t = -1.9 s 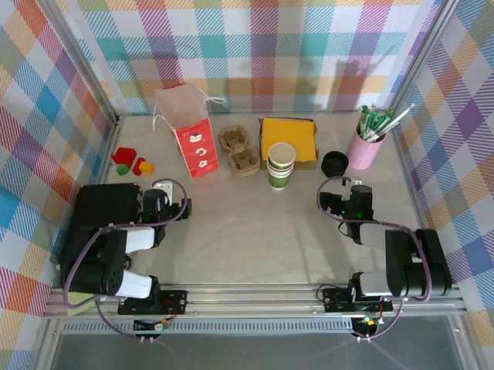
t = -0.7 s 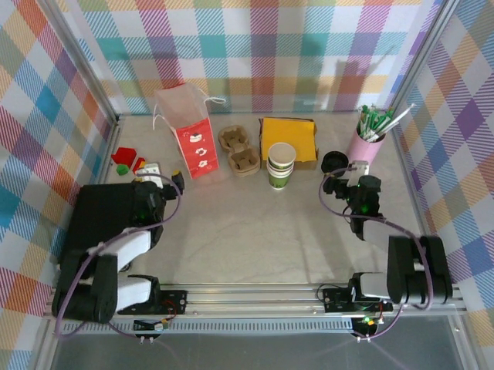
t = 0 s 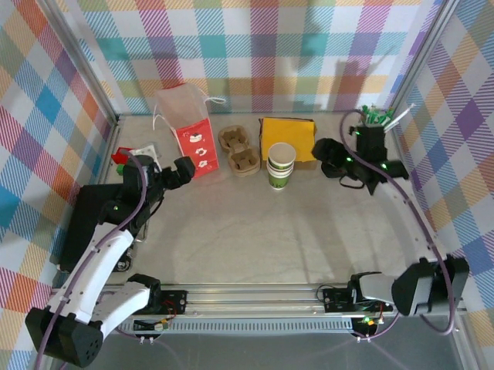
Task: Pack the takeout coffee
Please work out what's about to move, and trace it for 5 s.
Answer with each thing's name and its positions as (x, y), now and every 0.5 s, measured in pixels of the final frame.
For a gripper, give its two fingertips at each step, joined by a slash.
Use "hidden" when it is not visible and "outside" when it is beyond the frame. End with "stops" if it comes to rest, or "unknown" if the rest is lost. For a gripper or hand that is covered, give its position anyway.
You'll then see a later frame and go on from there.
green paper cup: (281, 160) (281, 160) (281, 160) (282, 160) (281, 148) (290, 150) (296, 201) (281, 214) (278, 214) (275, 214) (274, 214)
robot's left gripper: (162, 170)/(188, 161) (192, 173)/(214, 168) (198, 174)/(220, 171) (199, 175)/(220, 171) (199, 175)/(221, 171) (197, 170)/(219, 166) (196, 167)/(218, 163) (196, 167)/(218, 163) (195, 167)/(217, 163) (192, 168)/(214, 164) (188, 168)/(211, 165)
robot's right gripper: (317, 150)/(339, 163) (293, 153)/(315, 161) (290, 153)/(302, 156) (294, 156)/(295, 156) (295, 143)/(295, 144) (306, 140)/(307, 140) (310, 201)/(310, 201) (292, 210)/(293, 210) (284, 210)/(295, 211) (303, 180)/(316, 180) (319, 158)/(331, 160)

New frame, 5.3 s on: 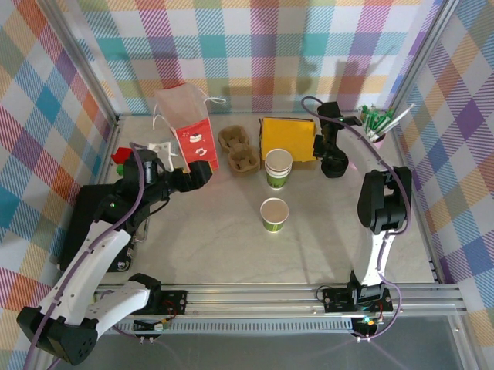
black plastic cup lid: (335, 162) (335, 162) (335, 162) (335, 162) (335, 162) (336, 162) (337, 159) (327, 157) (300, 162) (285, 164) (273, 165)
robot's left gripper: (186, 170)/(209, 166) (185, 171)/(209, 168) (184, 171)/(207, 168) (183, 171)/(207, 168) (183, 171)/(207, 168) (183, 172)/(207, 168) (183, 171)/(207, 168) (185, 171)/(209, 169) (216, 172)/(238, 175) (247, 172)/(268, 178) (257, 175)/(274, 179)
robot's right gripper: (321, 155)/(333, 157) (321, 156)/(333, 159) (321, 159)/(331, 161) (324, 159)/(330, 161) (323, 159)/(330, 161) (324, 161)/(329, 162) (326, 152)/(330, 153) (322, 151)/(324, 151) (296, 150)/(297, 151) (269, 165)/(270, 166) (263, 166)/(264, 167)

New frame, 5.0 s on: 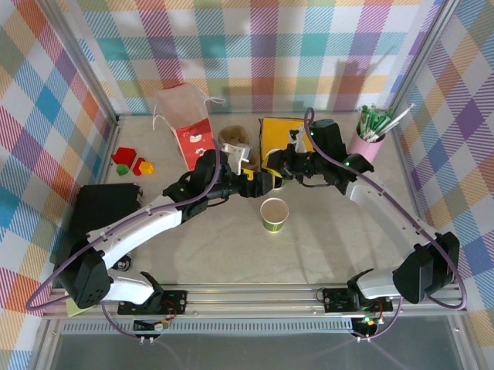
black plastic cup lid: (273, 165) (273, 166) (267, 168) (258, 171) (252, 171) (252, 170) (260, 170) (270, 174) (278, 204) (279, 208) (279, 210)
robot's left gripper: (256, 175)/(274, 179) (264, 175)/(272, 177) (264, 176)/(269, 177) (248, 174)/(252, 172) (244, 175)/(247, 171) (245, 173)/(248, 169) (238, 174)/(246, 165) (216, 165)/(230, 159) (226, 186)/(240, 179) (232, 187)/(245, 181) (232, 187)/(245, 181)
robot's right gripper: (263, 166)/(264, 167) (263, 164)/(265, 167) (270, 158)/(279, 165) (275, 181)/(286, 172) (259, 192)/(265, 179) (257, 184)/(260, 178) (259, 177)/(260, 176) (281, 177)/(282, 177) (289, 205)/(290, 206) (290, 208)/(290, 208) (289, 208)/(292, 213)

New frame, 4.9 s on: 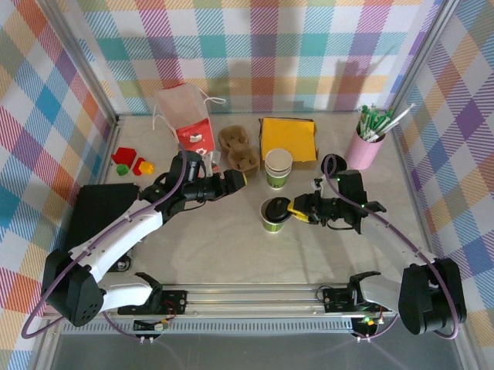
robot's left gripper: (232, 187)/(245, 181) (232, 187)/(245, 181) (232, 188)/(245, 181) (232, 188)/(245, 181) (233, 189)/(247, 183) (244, 204)/(262, 201) (252, 208)/(270, 207) (251, 208)/(269, 208) (251, 207)/(269, 206) (250, 205)/(269, 204) (248, 203)/(268, 203)
robot's right gripper: (289, 208)/(292, 212) (288, 208)/(293, 214) (289, 207)/(294, 213) (285, 208)/(290, 214) (282, 207)/(288, 213) (283, 206)/(291, 213) (284, 207)/(292, 213) (284, 202)/(292, 208) (284, 203)/(293, 207) (281, 203)/(290, 207) (279, 204)/(288, 208)

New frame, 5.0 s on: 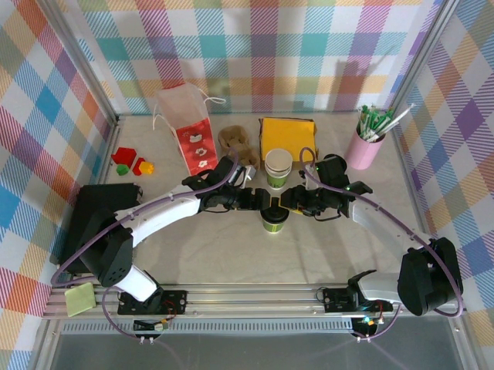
robot's left gripper: (248, 203)/(268, 203) (249, 205)/(267, 205) (248, 205)/(266, 205) (250, 207)/(265, 207) (252, 208)/(266, 208) (253, 209)/(267, 209) (246, 197)/(264, 198) (220, 176)/(240, 175) (208, 188)/(229, 187) (193, 180)/(215, 180) (192, 181)/(215, 181)
robot's right gripper: (279, 204)/(288, 208) (280, 205)/(290, 209) (282, 206)/(292, 209) (281, 208)/(290, 211) (280, 209)/(288, 211) (281, 207)/(291, 209) (276, 199)/(293, 200) (269, 202)/(291, 200) (261, 214)/(288, 209) stops

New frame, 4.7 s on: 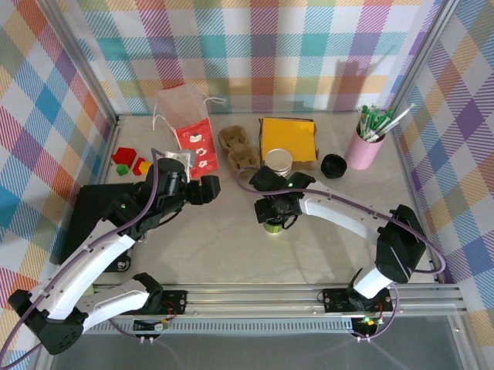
green paper cup: (274, 217) (276, 215) (309, 207) (334, 194) (348, 187) (352, 183) stops
black plastic cup lid: (275, 212) (276, 210) (310, 200) (337, 188) (351, 180) (354, 177) stops
robot's left gripper: (192, 180)/(215, 180) (192, 181)/(215, 181) (192, 181)/(215, 182) (192, 181)/(215, 182) (189, 183)/(212, 183) (189, 183)/(213, 183) (198, 184)/(221, 184) (219, 176)/(239, 175) (226, 173)/(244, 171) (227, 167)/(240, 164) (227, 165)/(236, 163)
robot's right gripper: (264, 215)/(286, 209) (267, 213)/(287, 208) (301, 201)/(322, 201) (335, 186)/(355, 191) (347, 175)/(367, 181) (346, 172)/(371, 179) (341, 153)/(366, 162) (317, 165)/(334, 173) (306, 184)/(323, 187) (295, 189)/(314, 187) (296, 188)/(315, 186)

